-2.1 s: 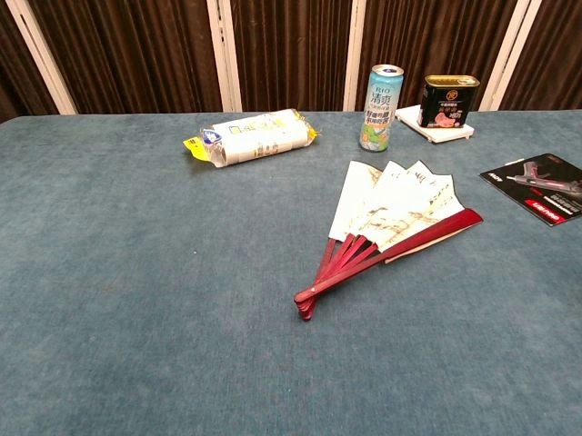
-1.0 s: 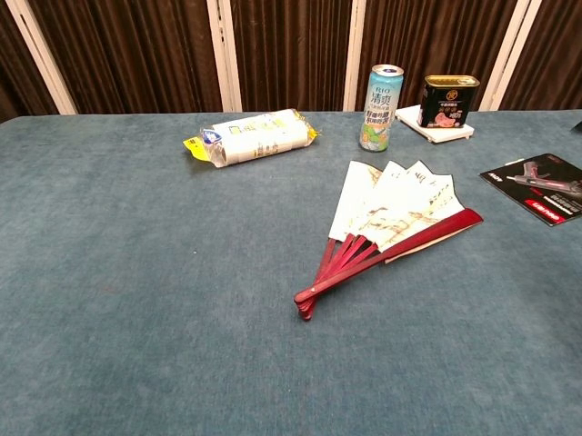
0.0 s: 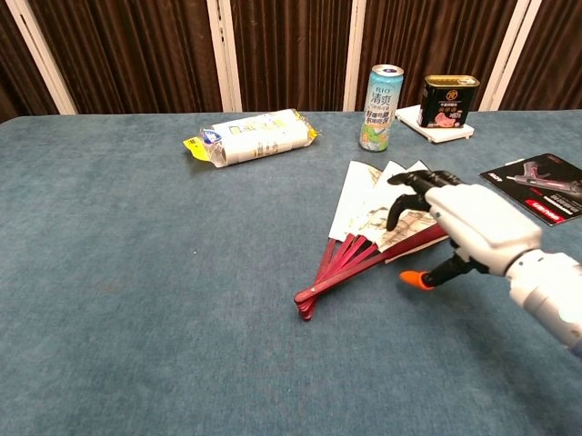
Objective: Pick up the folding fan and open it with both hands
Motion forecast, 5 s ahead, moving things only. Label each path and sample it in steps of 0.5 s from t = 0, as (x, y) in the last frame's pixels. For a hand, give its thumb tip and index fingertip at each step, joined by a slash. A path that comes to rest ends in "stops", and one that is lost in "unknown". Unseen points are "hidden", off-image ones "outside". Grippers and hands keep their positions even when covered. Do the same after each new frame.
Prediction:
paper folding fan with red ribs: (388, 221) (388, 221) (388, 221) (386, 219) (383, 212) (383, 204) (376, 173) (368, 136) (356, 121) (337, 114) (319, 99)
right robot hand: (402, 276)/(390, 229) (379, 283)/(371, 242) (362, 280)/(364, 249) (359, 271)/(357, 248) (362, 255)/(355, 243) (365, 238)/(357, 227) (357, 185)/(352, 174) (350, 120)/(348, 108) (347, 78)/(348, 61) (333, 53)/(337, 33) (306, 36)/(311, 17)

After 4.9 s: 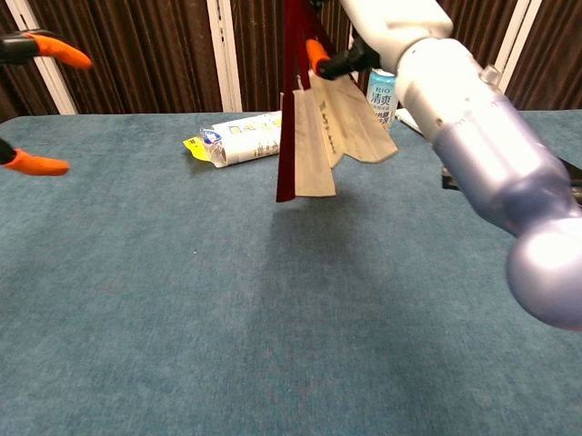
paper folding fan with red ribs: (325, 100) (298, 94) (293, 84) (291, 78) (286, 68) (290, 65) (280, 65) (278, 62) (290, 66) (309, 78) (330, 74)
left robot hand: (66, 168)/(89, 64) (164, 128)/(174, 67) (202, 114)/(205, 72) (228, 120)/(228, 87) (246, 126)/(243, 93) (251, 124)/(244, 93) (231, 106)/(224, 79) (203, 80)/(195, 55) (163, 39)/(155, 17) (145, 17)/(138, 0) (154, 5)/(148, 0)
right robot hand: (310, 41)/(315, 22) (289, 18)/(295, 0) (284, 1)/(290, 0) (280, 0)/(286, 0) (274, 0)/(279, 0) (281, 0)/(287, 0) (304, 0)/(309, 0) (343, 0)/(347, 0) (396, 0)/(400, 0) (434, 0)/(438, 0) (458, 0)/(461, 0)

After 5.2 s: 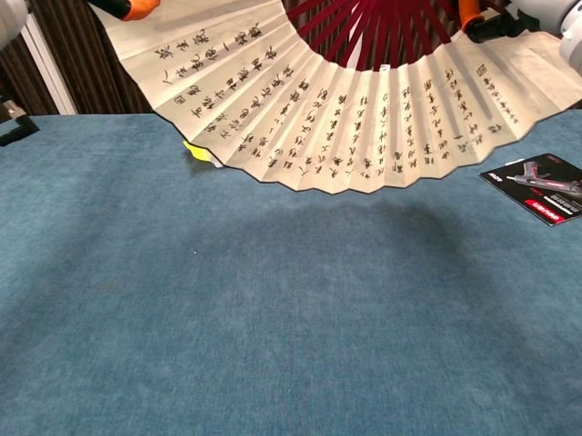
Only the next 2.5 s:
paper folding fan with red ribs: (338, 73) (350, 72) (345, 87) (314, 120) (288, 156) (282, 163)
left robot hand: (158, 1)/(152, 0) (181, 12)/(174, 0) (187, 38)/(184, 10) (172, 75)/(182, 30) (142, 98)/(159, 12) (102, 64)/(113, 1)
right robot hand: (467, 0)/(470, 0) (470, 4)/(470, 0) (481, 26)/(467, 6) (496, 61)/(460, 12) (507, 104)/(475, 12) (511, 107)/(486, 7)

